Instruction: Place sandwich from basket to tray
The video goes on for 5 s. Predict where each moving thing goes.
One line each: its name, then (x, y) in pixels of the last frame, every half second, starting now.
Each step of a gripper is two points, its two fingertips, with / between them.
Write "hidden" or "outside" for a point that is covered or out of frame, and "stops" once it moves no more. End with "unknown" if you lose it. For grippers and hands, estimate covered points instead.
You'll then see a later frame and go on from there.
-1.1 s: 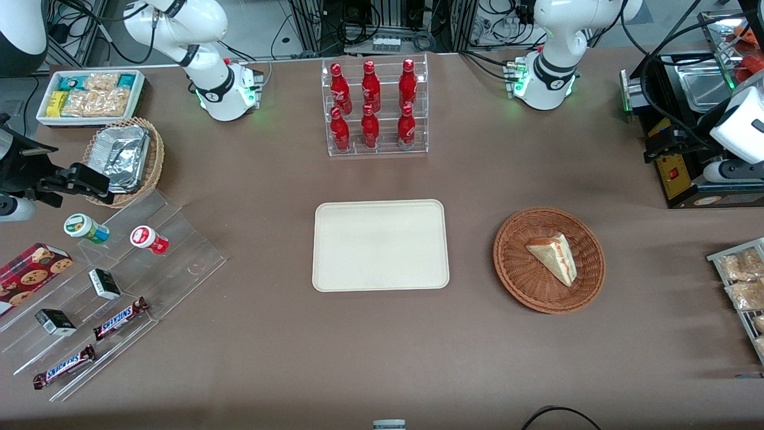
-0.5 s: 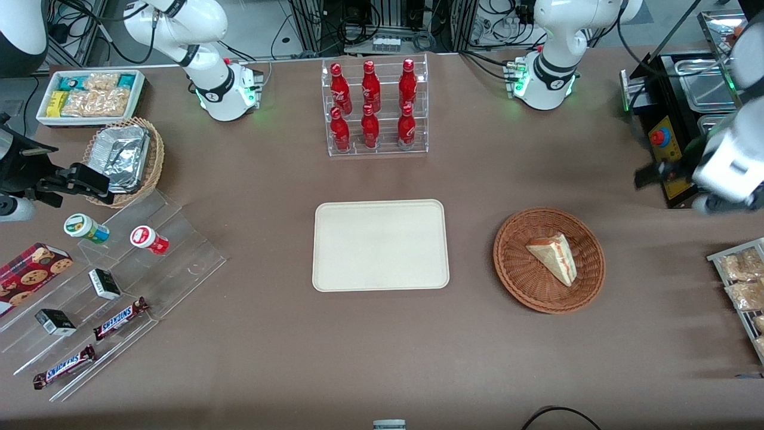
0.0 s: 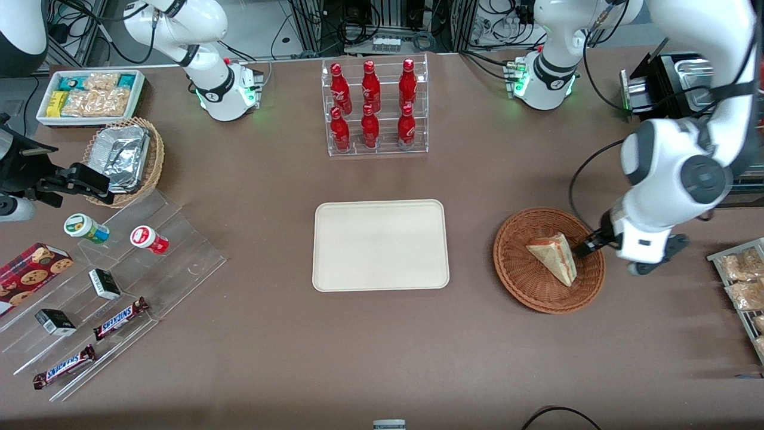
triangular sandwich: (554, 257) (554, 257) (554, 257) (555, 255) (532, 235) (445, 235) (411, 238) (380, 240) stops
gripper: (580, 251)/(608, 231) (551, 257)/(575, 237) (546, 255)/(566, 238) (558, 250)/(565, 244) (533, 224)/(538, 221) (439, 212)/(444, 211) (384, 223)/(389, 222) (378, 226)/(383, 226) (377, 228)/(390, 227) (398, 212)/(435, 202) (506, 189)/(549, 175)

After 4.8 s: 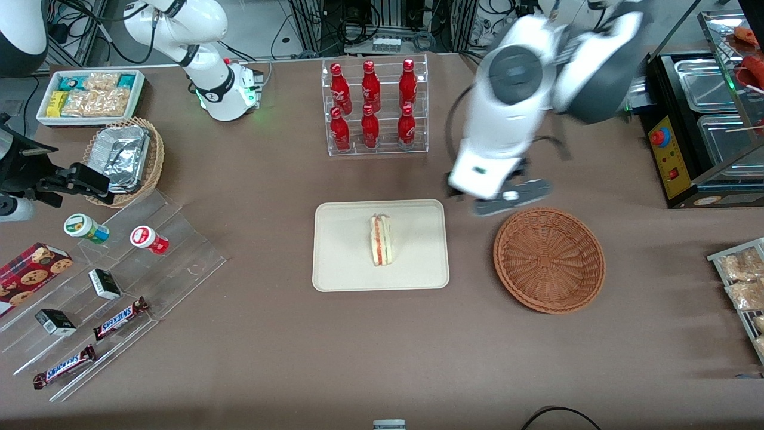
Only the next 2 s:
gripper: (459, 198)/(500, 184) (578, 174)/(624, 163) (615, 179)/(662, 169) (628, 181)/(675, 172) (628, 172)/(675, 163)

